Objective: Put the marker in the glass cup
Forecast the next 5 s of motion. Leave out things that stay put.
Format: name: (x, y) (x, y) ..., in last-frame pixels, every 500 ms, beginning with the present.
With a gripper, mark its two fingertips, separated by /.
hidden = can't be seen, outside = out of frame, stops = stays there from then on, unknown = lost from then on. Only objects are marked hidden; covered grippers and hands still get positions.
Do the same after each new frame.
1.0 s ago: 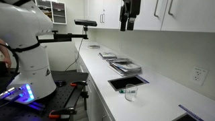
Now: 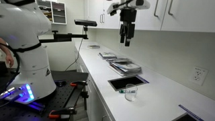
green-capped marker: (128, 91) (128, 91) (128, 91) (128, 91) (128, 91) (128, 91) (128, 91) (128, 91) (128, 91) (129, 89) (132, 85)
gripper: (128, 46)/(123, 43) (129, 64)/(123, 59) (135, 75)/(127, 70) (135, 76)/(127, 71) (139, 82)/(130, 77) (138, 89)/(130, 83) (138, 91)/(131, 85) (138, 95)/(132, 88) (135, 92)/(133, 89) (134, 90)/(133, 88) (138, 84)/(137, 83)

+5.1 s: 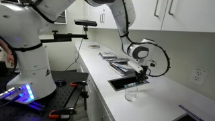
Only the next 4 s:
green-capped marker: (133, 84) (135, 83) (137, 82) (138, 82) (139, 82) (138, 83) (136, 84) (135, 87) (134, 91)
gripper: (139, 83)/(138, 82) (142, 81)/(141, 80) (145, 79)/(143, 78) (149, 76)/(147, 74) (154, 72)/(152, 71) (149, 77)/(147, 75) (145, 80)/(143, 78) (144, 81)/(140, 78) (141, 82)/(134, 75)

